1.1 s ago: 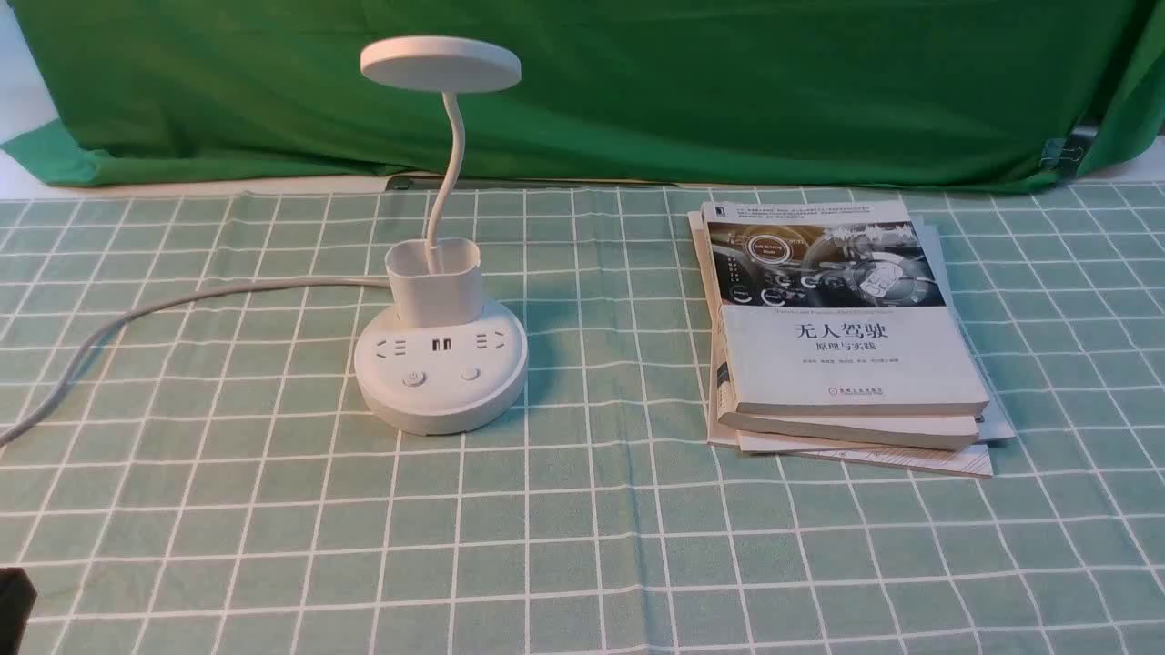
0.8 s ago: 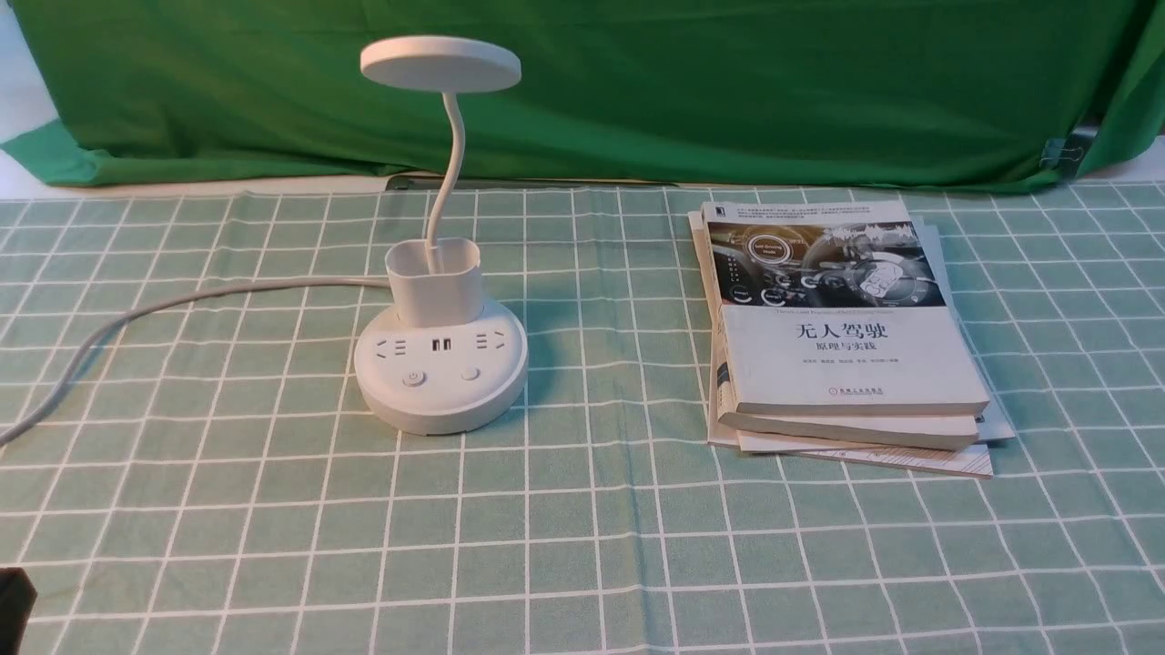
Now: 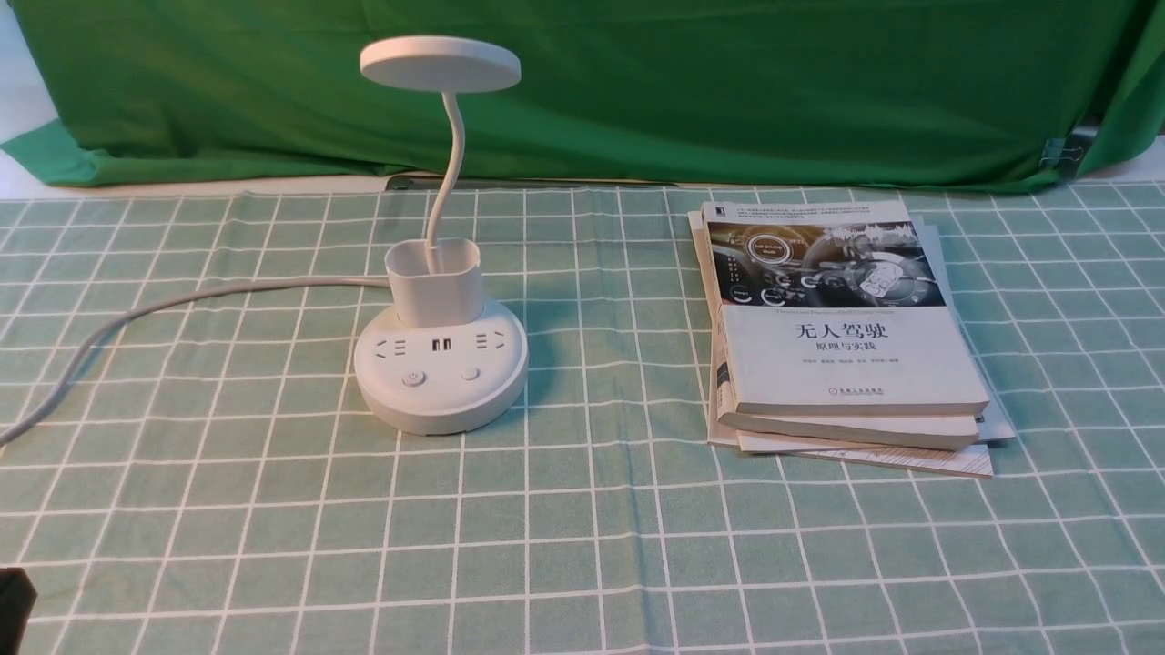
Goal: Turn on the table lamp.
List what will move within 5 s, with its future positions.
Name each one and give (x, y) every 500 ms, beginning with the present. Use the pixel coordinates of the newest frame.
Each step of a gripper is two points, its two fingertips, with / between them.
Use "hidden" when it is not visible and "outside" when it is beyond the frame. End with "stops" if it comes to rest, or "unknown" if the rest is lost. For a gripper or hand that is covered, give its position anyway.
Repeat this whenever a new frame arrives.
robot's left gripper: outside outside outside outside (367, 464)/(368, 464) (439, 372)/(439, 372) (474, 369)/(475, 370) (476, 361)/(476, 361) (467, 350)/(468, 350) (479, 369)/(479, 369) (469, 355)/(469, 355)

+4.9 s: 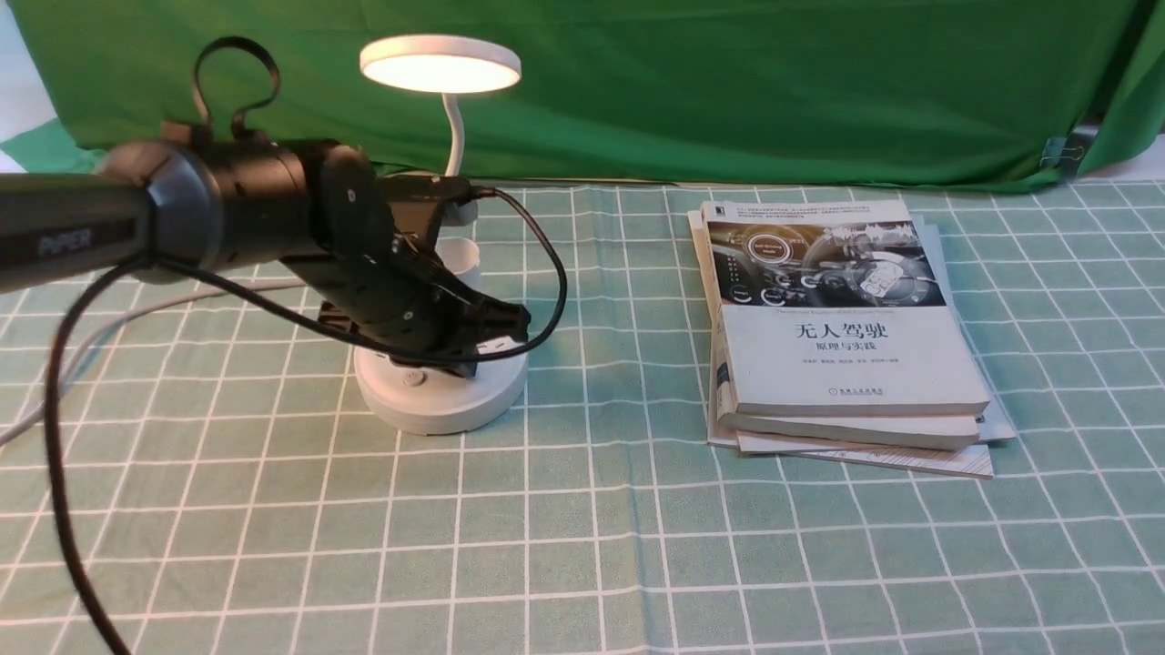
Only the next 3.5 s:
robot's left gripper: (473, 363)/(473, 363) (409, 374)/(410, 374) (191, 397)/(192, 397) (79, 436)/(79, 436) outside outside stops

